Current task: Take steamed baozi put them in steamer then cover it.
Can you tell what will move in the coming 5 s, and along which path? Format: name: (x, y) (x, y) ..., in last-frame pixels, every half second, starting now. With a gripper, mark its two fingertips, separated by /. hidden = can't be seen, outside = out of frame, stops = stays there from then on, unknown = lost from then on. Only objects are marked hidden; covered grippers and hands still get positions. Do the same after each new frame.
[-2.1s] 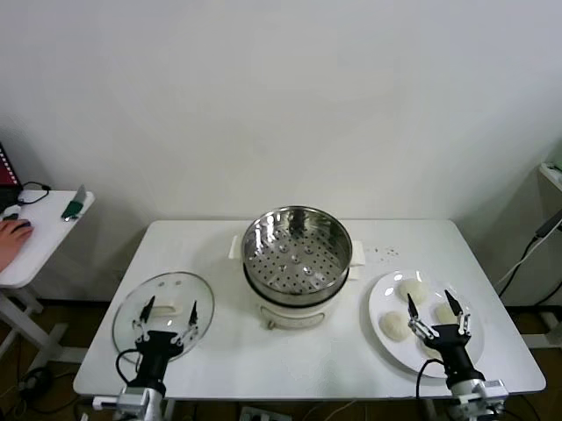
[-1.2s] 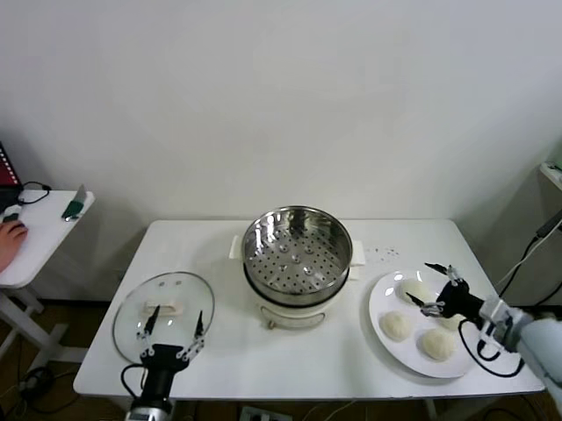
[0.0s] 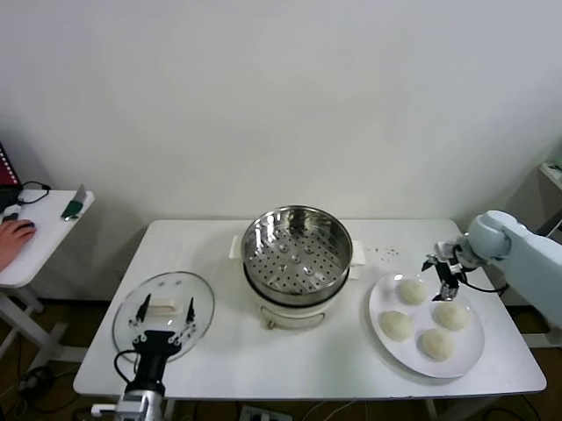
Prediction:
white baozi: (413, 291) (411, 291) (410, 288) (410, 282) (391, 214) (332, 189) (295, 217) (296, 228) (297, 239) stops
robot's left gripper: (151, 291)/(193, 295) (146, 290)/(188, 292) (144, 290)/(186, 292) (142, 292)/(185, 293) (150, 294)/(191, 295) (152, 297)/(193, 299) (147, 297)/(189, 299) (144, 301)/(185, 302) (142, 302)/(184, 302) (143, 306)/(185, 306) (141, 308)/(184, 309)
robot's right gripper: (422, 275)/(432, 304) (412, 278)/(424, 306) (412, 282)/(423, 305) (408, 258)/(421, 279) (368, 194)/(391, 208) (304, 196)/(331, 200) (284, 224)/(310, 224) (288, 237)/(313, 237) (288, 235)/(319, 236) (308, 207)/(339, 218) (371, 223)/(390, 254)

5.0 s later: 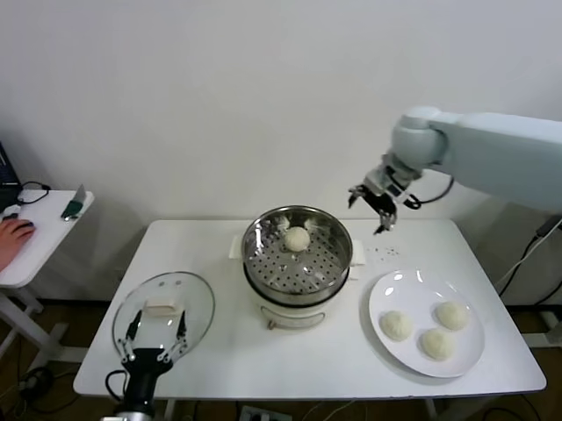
white baozi: (396, 325) (396, 325) (396, 325) (396, 325) (396, 325) (397, 324) (396, 299) (373, 244) (318, 226) (284, 242) (273, 258)
robot's right gripper: (371, 223)/(390, 254) (401, 283)/(410, 317) (405, 301)/(412, 334) (402, 307)/(409, 339) (400, 313)/(407, 340) (403, 314)/(409, 337) (402, 281)/(408, 304) (370, 219)/(375, 242) (307, 213)/(312, 235) (280, 239)/(285, 260) (275, 245)/(283, 273)

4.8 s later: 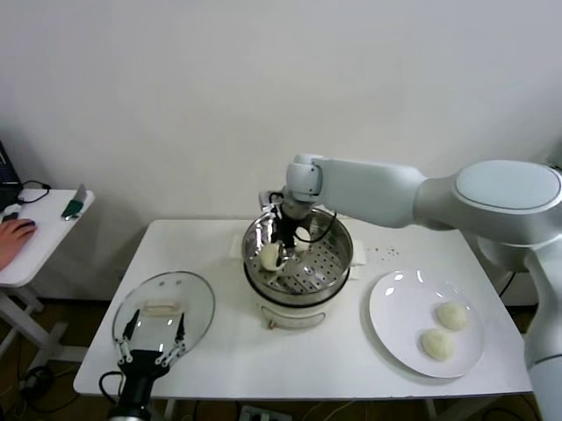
white baozi: (436, 344) (436, 344) (436, 344) (436, 344) (436, 344) (436, 344) (438, 344) (435, 341) (426, 292) (382, 232) (324, 234)
robot's right gripper: (276, 247)/(282, 270) (281, 241)/(290, 268) (336, 226)/(348, 256) (408, 278)/(423, 313) (442, 323)/(459, 359) (438, 325)/(455, 359) (436, 331)/(454, 363) (434, 330)/(450, 357) (417, 279)/(440, 299) (365, 218)/(394, 225) (304, 239)/(333, 238)

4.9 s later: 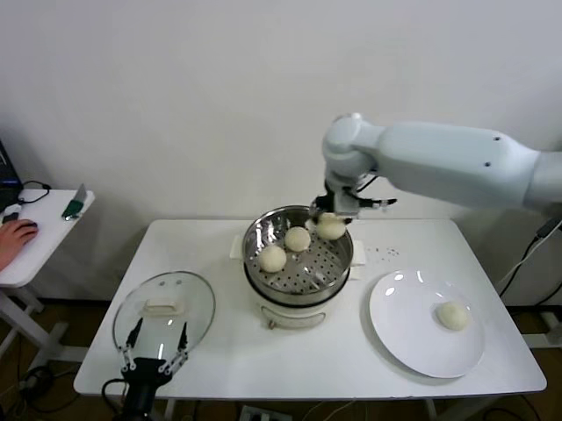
white baozi: (330, 226) (299, 267) (300, 278) stops
white baozi: (451, 315) (451, 315) (451, 315) (451, 315) (451, 315) (451, 315) (451, 315) (451, 315) (449, 310) (436, 283) (422, 257)
robot's right gripper: (313, 230)/(343, 230) (288, 269)/(317, 265) (289, 283)/(320, 278) (292, 267)/(326, 264) (332, 221)/(362, 238) (407, 236)/(421, 267) (448, 289)/(458, 321) (455, 300)/(465, 332) (454, 303)/(464, 334) (455, 304)/(462, 326) (430, 253)/(434, 275)

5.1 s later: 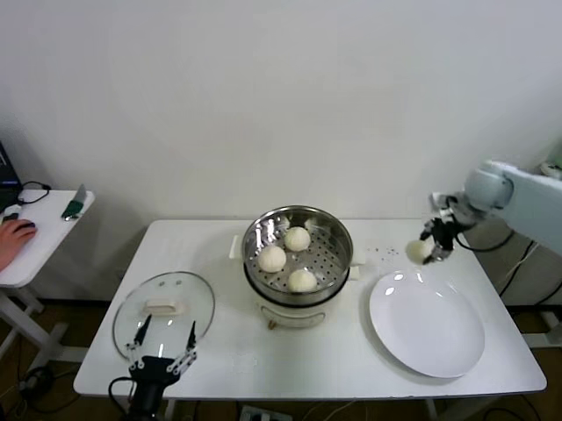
white baozi: (420, 252) (360, 226) (324, 234) (324, 249) (326, 255) stops
robot's left gripper: (153, 313)/(196, 319) (160, 310)/(203, 317) (154, 314)/(198, 321) (150, 319)/(193, 325) (149, 318)/(192, 324) (148, 316)/(190, 321) (145, 309)/(189, 315) (153, 297)/(196, 309) (159, 286)/(192, 306) (177, 282)/(188, 305) (176, 288)/(175, 311)
robot's right gripper: (421, 240)/(425, 261) (362, 205)/(364, 227) (327, 228)/(331, 249) (330, 242)/(334, 263) (331, 240)/(336, 268) (334, 226)/(339, 255) (332, 195)/(332, 228) (361, 164)/(345, 196) (421, 149)/(388, 170) (473, 197)/(435, 205) (491, 248)/(452, 250)

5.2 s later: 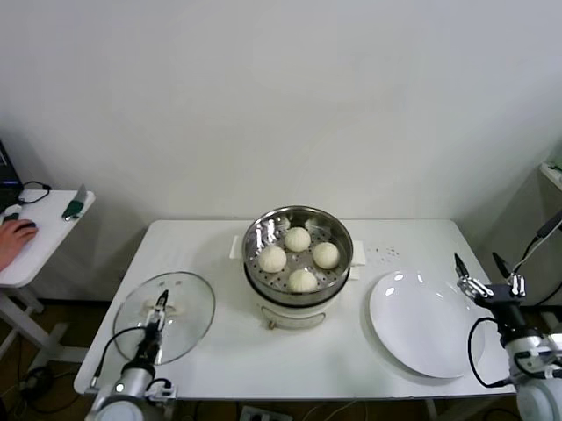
glass lid with white handle: (163, 318) (163, 318) (165, 316) (167, 313) (162, 309) (153, 303) (148, 288) (197, 265) (260, 246) (281, 245) (290, 247)
robot's left gripper: (170, 289)/(168, 311) (160, 280)/(159, 301) (162, 275)/(163, 297) (166, 276)/(168, 288) (168, 283)/(169, 285) (159, 272)/(160, 274) (146, 255)/(147, 258) (190, 230)/(191, 232) (260, 209)/(260, 212) (301, 207)/(301, 210) (304, 214)/(304, 216)
robot's right gripper: (492, 257)/(453, 258) (496, 268)/(456, 270) (496, 275)/(456, 278) (493, 281)/(453, 286) (494, 283)/(455, 288) (496, 281)/(456, 286) (491, 280)/(453, 285) (482, 278)/(444, 284) (487, 281)/(448, 285) (498, 286)/(458, 290) (500, 289)/(461, 292)

